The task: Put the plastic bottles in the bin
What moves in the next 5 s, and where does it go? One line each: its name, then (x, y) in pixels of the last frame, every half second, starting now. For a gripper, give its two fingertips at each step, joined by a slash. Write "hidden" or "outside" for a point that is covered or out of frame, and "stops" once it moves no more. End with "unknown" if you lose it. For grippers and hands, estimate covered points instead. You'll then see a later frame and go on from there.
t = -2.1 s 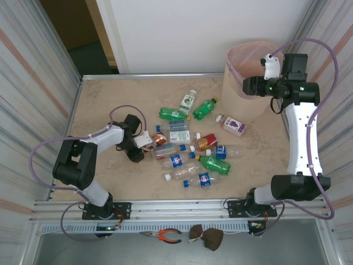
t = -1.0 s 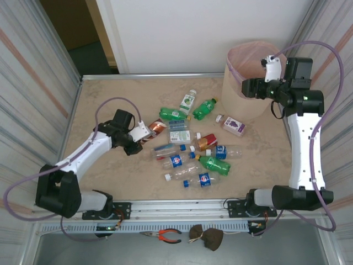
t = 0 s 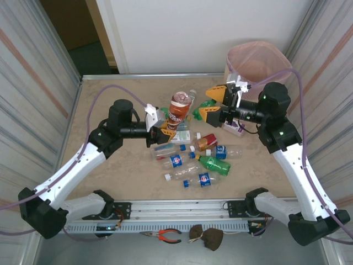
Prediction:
brown coffee bottle: (178, 112) (186, 112) (187, 112) (188, 111) (195, 99) (222, 70) (252, 51) (251, 52) (240, 62) hidden hidden
robot's left gripper: (174, 127)/(176, 133) (185, 127)/(185, 134) (187, 127)/(187, 135) (187, 127)/(187, 135) (180, 120)/(182, 138) (171, 113)/(178, 131) (169, 114)/(179, 129) (169, 114)/(178, 129) (168, 118)/(178, 132) (169, 119)/(179, 133) (168, 122)/(178, 135)
robot's right gripper: (200, 109)/(206, 94) (187, 124)/(188, 103) (181, 124)/(182, 108) (181, 121)/(182, 108) (182, 113)/(185, 101) (215, 71)/(223, 65) (248, 51)/(257, 51) (245, 53)/(252, 53) (232, 74)/(239, 74) (231, 94)/(238, 94) (231, 98)/(241, 97)

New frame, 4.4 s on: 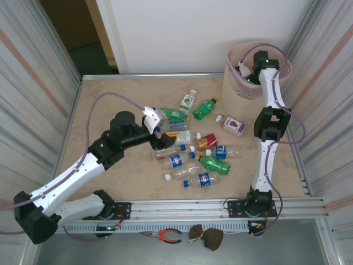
clear blue-capped bottle with red mark: (168, 150) (168, 150) (168, 150) (168, 150) (168, 150) (168, 150) (169, 150) (171, 151) (171, 148) (171, 136) (175, 119)
robot's left gripper: (169, 119)/(178, 133) (169, 121)/(178, 135) (167, 125)/(176, 138) (166, 129)/(175, 142) (161, 131)/(167, 144) (157, 139)/(159, 152) (157, 143)/(157, 156) (160, 149)/(159, 161) (158, 149)/(159, 157) (157, 138)/(158, 146) (167, 123)/(169, 133)
robot's right gripper: (231, 92)/(238, 91) (231, 98)/(240, 97) (232, 97)/(244, 94) (241, 80)/(256, 76) (251, 70)/(269, 63) (252, 71)/(272, 64) (250, 76)/(270, 69) (249, 77)/(269, 70) (249, 76)/(270, 70) (245, 79)/(266, 72) (225, 86)/(241, 77)

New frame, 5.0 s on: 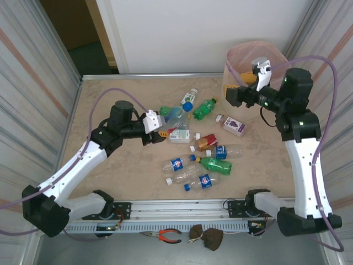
clear blue-capped bottle with red mark: (175, 119) (181, 115) (188, 110) (193, 103) (198, 95) (202, 87) (226, 73) (250, 59) (253, 65) (255, 74) hidden
robot's left gripper: (167, 123)/(169, 133) (175, 114)/(177, 125) (189, 114)/(189, 128) (192, 114)/(192, 128) (190, 108)/(192, 129) (182, 109)/(187, 130) (176, 112)/(182, 131) (173, 114)/(179, 133) (174, 116)/(181, 134) stops
robot's right gripper: (225, 86)/(240, 77) (205, 105)/(212, 80) (187, 121)/(185, 96) (184, 119)/(183, 101) (183, 116)/(183, 101) (194, 91)/(198, 79) (233, 53)/(242, 48) (248, 55)/(258, 51) (249, 73)/(259, 69) (254, 84)/(264, 80) (251, 92)/(264, 88)

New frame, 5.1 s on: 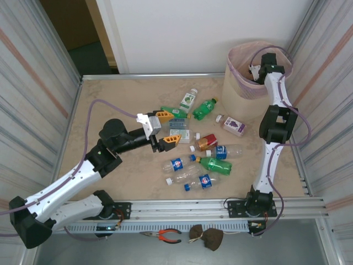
Pepsi bottle: (178, 163) (178, 163) (178, 163) (178, 163) (178, 163) (178, 162) (177, 160) (177, 159) (174, 158) (179, 140) (182, 131)
robot's left gripper: (174, 117)/(181, 135) (174, 120)/(181, 138) (175, 125)/(182, 141) (177, 136)/(183, 150) (169, 151)/(172, 165) (167, 158)/(170, 171) (167, 157)/(171, 169) (168, 157)/(170, 167) (165, 158)/(167, 168) (169, 141)/(173, 151) (184, 119)/(187, 132)
robot's right gripper: (251, 92)/(264, 88) (252, 87)/(268, 82) (256, 71)/(275, 64) (253, 64)/(276, 58) (249, 78)/(272, 73) (249, 81)/(271, 76) (248, 81)/(270, 76) (247, 82)/(270, 76) (247, 82)/(270, 76) (240, 82)/(261, 75) (222, 93)/(236, 75)

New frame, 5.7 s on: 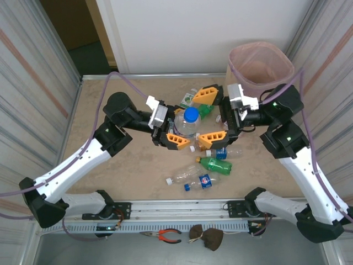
Pepsi bottle: (186, 124) (187, 124) (187, 123) (187, 122) (196, 100) (228, 62) (253, 50) (250, 61) (248, 71) hidden hidden
robot's left gripper: (195, 123)/(191, 140) (196, 123)/(191, 141) (197, 124)/(192, 142) (197, 120)/(192, 142) (181, 113)/(182, 137) (178, 117)/(180, 139) (177, 118)/(180, 139) stops
robot's right gripper: (198, 134)/(193, 101) (187, 140)/(180, 113) (186, 137)/(181, 118) (186, 134)/(182, 119) (189, 118)/(189, 103) (221, 64)/(229, 58) (252, 50)/(260, 49) (245, 63)/(252, 62) (237, 83)/(243, 82) (231, 93)/(237, 91) (231, 90)/(243, 88)

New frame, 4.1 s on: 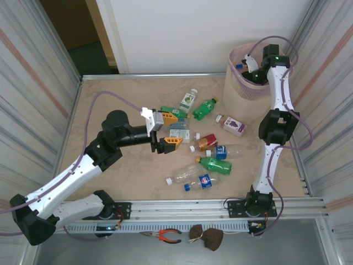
square clear bottle with white label: (183, 136) (183, 136) (183, 136) (183, 136) (183, 136) (183, 136) (183, 136) (183, 136) (183, 137) (180, 140) (176, 145)
robot's left gripper: (178, 121)/(183, 139) (178, 120)/(182, 138) (177, 120)/(182, 138) (176, 121)/(181, 139) (177, 118)/(184, 133) (177, 121)/(182, 134) (179, 128)/(179, 142) (179, 128)/(178, 141) (178, 128)/(178, 142) (172, 137)/(174, 148) (168, 142)/(170, 155)
robot's right gripper: (237, 85)/(243, 84) (231, 93)/(238, 91) (232, 90)/(244, 87) (241, 74)/(255, 71) (248, 61)/(265, 57) (245, 71)/(265, 65) (245, 82)/(265, 76) (244, 84)/(264, 78) (243, 84)/(263, 78) (241, 85)/(261, 78) (240, 85)/(260, 78)

